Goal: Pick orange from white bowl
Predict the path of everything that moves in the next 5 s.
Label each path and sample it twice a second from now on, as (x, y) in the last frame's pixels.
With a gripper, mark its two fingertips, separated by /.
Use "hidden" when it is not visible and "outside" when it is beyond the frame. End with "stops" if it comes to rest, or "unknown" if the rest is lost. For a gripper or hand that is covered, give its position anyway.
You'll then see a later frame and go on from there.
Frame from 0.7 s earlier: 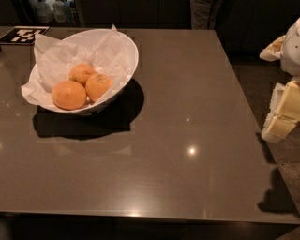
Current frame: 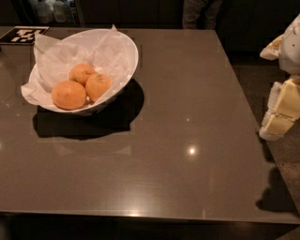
robot gripper: (264, 136)/(262, 55) (240, 125)/(239, 65) (216, 115)/(217, 74) (195, 106)/(199, 79) (172, 99)/(176, 71) (151, 93)/(154, 66) (131, 91)/(132, 64) (111, 91)/(109, 64) (101, 92)/(100, 64) (97, 91)/(96, 65) (95, 91)/(95, 65)

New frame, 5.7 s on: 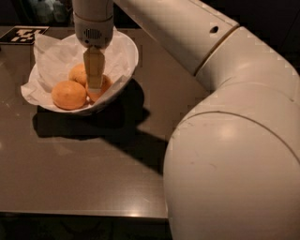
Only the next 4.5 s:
orange: (99, 87) (99, 87) (99, 87) (99, 87) (99, 87) (99, 88) (99, 86) (99, 84) (101, 80) (96, 75)
robot gripper: (94, 91)/(95, 66) (95, 91)/(96, 67) (94, 93)/(96, 69) (94, 96)/(96, 71) (95, 99)/(97, 75) (96, 101)/(99, 79) (96, 100)/(99, 80) (96, 98)/(100, 78) (97, 95)/(102, 74) (95, 93)/(99, 69)

